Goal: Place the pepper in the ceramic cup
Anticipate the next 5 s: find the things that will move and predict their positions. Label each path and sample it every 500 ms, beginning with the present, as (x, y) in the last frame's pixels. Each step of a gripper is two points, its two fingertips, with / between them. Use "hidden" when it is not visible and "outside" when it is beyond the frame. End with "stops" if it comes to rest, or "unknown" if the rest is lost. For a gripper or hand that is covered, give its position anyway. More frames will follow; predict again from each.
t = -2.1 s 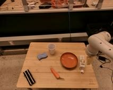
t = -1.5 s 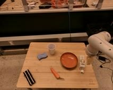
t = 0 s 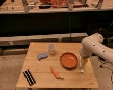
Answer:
robot's right gripper: (81, 67)/(78, 54) (75, 68)/(72, 55) (70, 69)/(67, 56) (67, 70)/(63, 57) (65, 71)/(60, 59) (63, 73)/(58, 61) (62, 75)/(57, 63) (61, 76)/(56, 64) (60, 76)/(55, 65) (59, 76)/(53, 65) (59, 77)/(53, 66)

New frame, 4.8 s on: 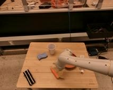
orange pepper: (56, 74) (56, 74) (55, 73) (53, 76) (52, 77) stops
robot's right gripper: (59, 76)/(53, 66) (59, 77)/(52, 66) (59, 77)/(52, 67) (58, 78)/(51, 68) (58, 79)/(51, 69) (58, 79)/(50, 69) (57, 79)/(50, 70) (57, 79)/(50, 70) (57, 80)/(50, 70) stops

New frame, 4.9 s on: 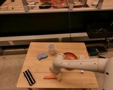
orange pepper: (52, 77) (52, 77) (52, 77) (52, 77) (52, 77) (52, 77) (52, 77) (51, 76) (50, 76) (49, 73) (49, 69)
robot's right gripper: (57, 80)/(49, 70) (57, 80)/(49, 70) (57, 80)/(49, 71) (56, 80)/(49, 71) (56, 80)/(49, 71) (56, 80)/(49, 71) (55, 79)/(49, 72) (54, 77)/(50, 73) (52, 74)/(52, 73) (52, 71)/(51, 70) (51, 68)/(50, 67)

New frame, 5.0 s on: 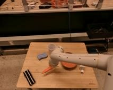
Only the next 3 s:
orange pepper: (49, 69) (48, 66) (48, 63) (47, 60) (47, 58) (48, 55) (49, 54)
robot's right gripper: (51, 68)/(50, 67) (51, 65)/(50, 64) (51, 61)/(50, 60) (50, 58)/(49, 58) (50, 56)/(49, 56) (51, 55)/(50, 53) (52, 53)/(51, 52)

